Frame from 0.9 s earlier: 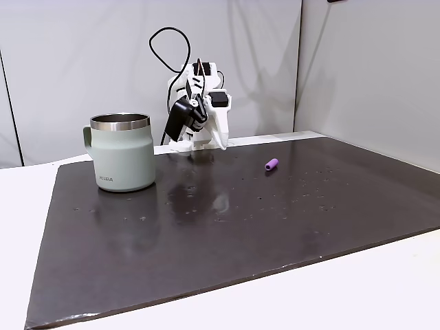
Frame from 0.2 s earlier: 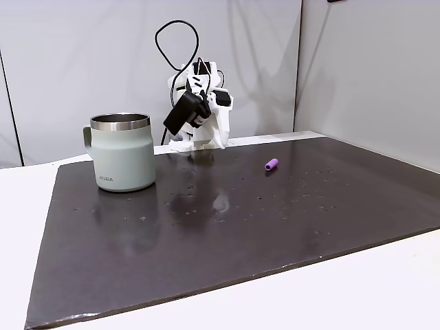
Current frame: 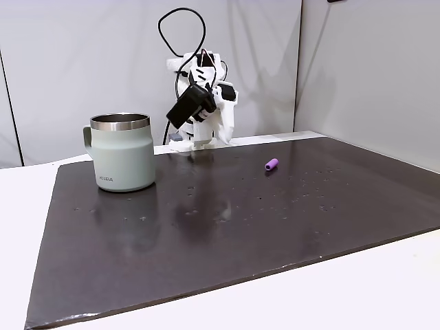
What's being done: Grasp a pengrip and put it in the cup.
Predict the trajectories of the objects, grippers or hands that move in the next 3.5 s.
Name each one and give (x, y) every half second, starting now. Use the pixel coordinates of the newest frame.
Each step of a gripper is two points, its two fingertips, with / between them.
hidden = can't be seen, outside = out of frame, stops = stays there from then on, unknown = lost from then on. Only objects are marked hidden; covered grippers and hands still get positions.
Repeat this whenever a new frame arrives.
purple pen grip: (272, 164) (272, 164) (272, 164) (272, 164) (263, 164) (234, 135) (181, 114) (127, 92)
white robot gripper: (226, 144)/(229, 142) (241, 155)/(246, 152) (253, 160)/(269, 158) (263, 164)/(283, 164) (261, 163)/(267, 162) (236, 135)/(241, 135) (186, 114)/(190, 115) (136, 93)/(138, 95)

